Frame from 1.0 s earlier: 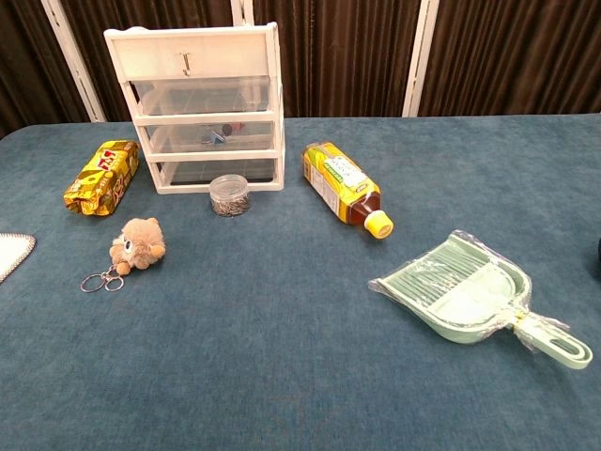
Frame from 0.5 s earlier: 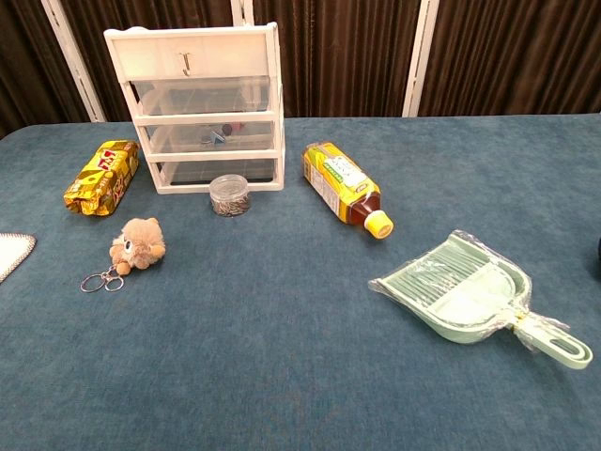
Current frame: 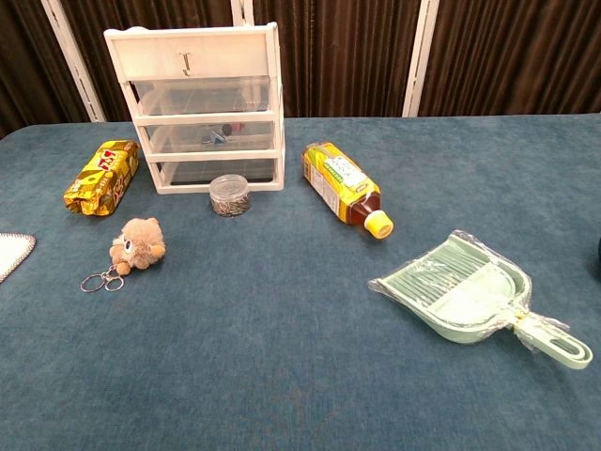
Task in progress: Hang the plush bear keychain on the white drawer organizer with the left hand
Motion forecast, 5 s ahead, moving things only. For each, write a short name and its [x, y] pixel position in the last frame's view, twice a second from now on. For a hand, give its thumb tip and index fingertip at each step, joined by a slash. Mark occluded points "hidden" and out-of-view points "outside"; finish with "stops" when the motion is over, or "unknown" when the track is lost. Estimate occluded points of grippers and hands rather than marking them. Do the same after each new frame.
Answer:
plush bear keychain: [134, 248] [134, 248] [134, 248] [134, 248] [134, 248] [135, 246] [150, 225] [165, 186] [187, 149] [210, 122] [199, 123]
left robot hand: outside [0, 289]/[12, 249] [70, 291]/[79, 259] [89, 294]/[96, 267] [93, 290]/[99, 266] [97, 276]/[103, 252] [121, 212]/[130, 187] [149, 145]/[163, 119] [173, 106]/[187, 81] [189, 85]/[202, 61] [180, 85]/[193, 62]

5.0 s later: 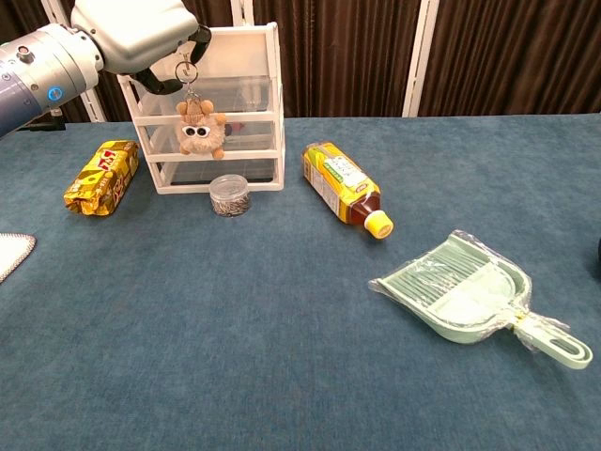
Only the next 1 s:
left robot hand: [180, 85]/[193, 62] [181, 98]/[208, 63] [176, 90]/[205, 37]

